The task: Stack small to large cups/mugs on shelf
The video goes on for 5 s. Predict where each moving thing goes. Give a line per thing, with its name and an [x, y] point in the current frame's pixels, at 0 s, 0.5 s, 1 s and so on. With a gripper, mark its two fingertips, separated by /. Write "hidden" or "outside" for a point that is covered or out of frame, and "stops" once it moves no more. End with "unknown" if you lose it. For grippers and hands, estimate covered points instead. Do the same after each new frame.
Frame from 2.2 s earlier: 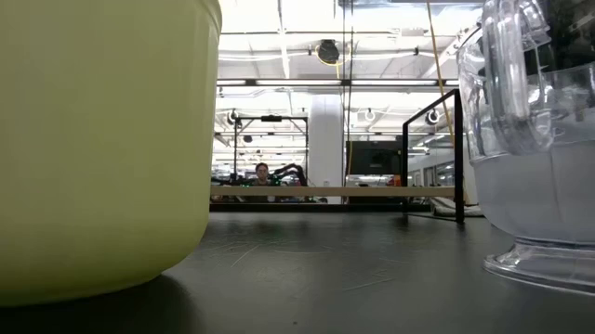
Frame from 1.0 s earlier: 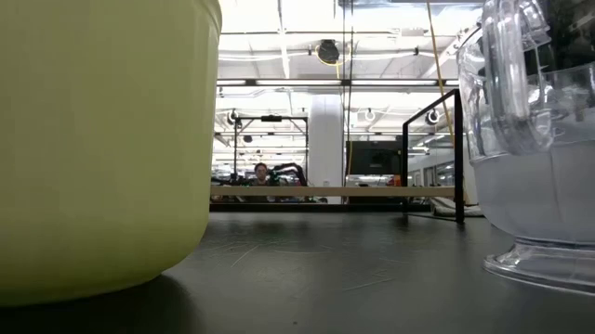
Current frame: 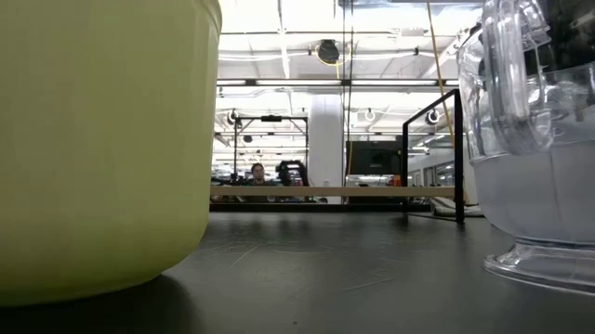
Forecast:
black robot gripper: [483, 71]/[530, 71] [483, 67]/[526, 67] [482, 59]/[521, 58] [450, 37]/[483, 32] [437, 28]/[470, 21] [421, 20]/[446, 15] [402, 13]/[415, 12] [427, 24]/[434, 23] [433, 7]/[438, 7] outside [426, 7]/[432, 7]

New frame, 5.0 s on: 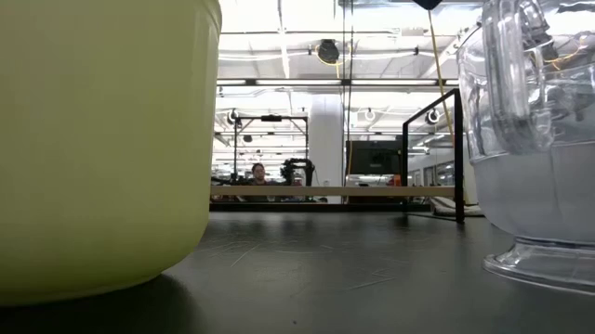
clear plastic mug: [550, 148] [550, 148] [550, 148] [550, 148] [550, 148] [550, 148] [550, 148] [552, 148] [560, 144] [561, 137] [528, 149]
black robot gripper: [426, 7]/[432, 7] [427, 28]/[442, 30] [426, 45]/[472, 61] [435, 57]/[484, 72] [448, 65]/[485, 72] [437, 50]/[484, 68] [429, 57]/[489, 83] [440, 82]/[499, 111] [435, 87]/[508, 143] [420, 86]/[506, 139] [382, 78]/[459, 144]

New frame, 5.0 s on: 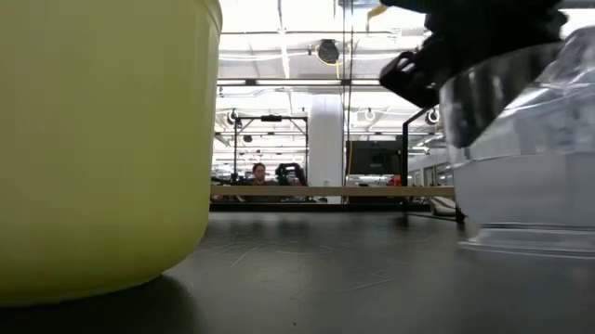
clear plastic mug: [531, 151] [483, 117] [435, 83] [411, 86] [341, 71] [306, 97] [285, 119] [301, 131] [310, 150] [308, 156] [303, 155]
black robot gripper: [383, 80]/[461, 147] [362, 53]/[426, 116] [341, 26]/[390, 85] [328, 36]/[372, 89] [303, 36]/[324, 68] [277, 59]/[290, 99] [267, 74]/[273, 112] [280, 93]/[288, 127] [283, 109]/[297, 145] [281, 114]/[295, 151] [277, 112]/[290, 150]

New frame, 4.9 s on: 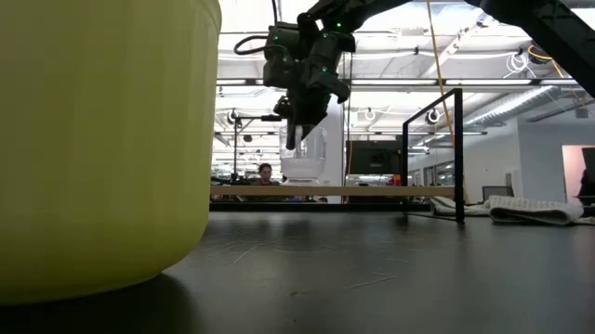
black robot gripper: [277, 111]/[290, 149] [278, 114]/[289, 152] [280, 117]/[291, 156] [282, 116]/[293, 154] [286, 84]/[288, 119] [305, 26]/[308, 59] [365, 15]/[374, 47] [409, 28]/[419, 61] [432, 45]/[440, 80] [444, 62]/[450, 98] [455, 80]/[459, 116]

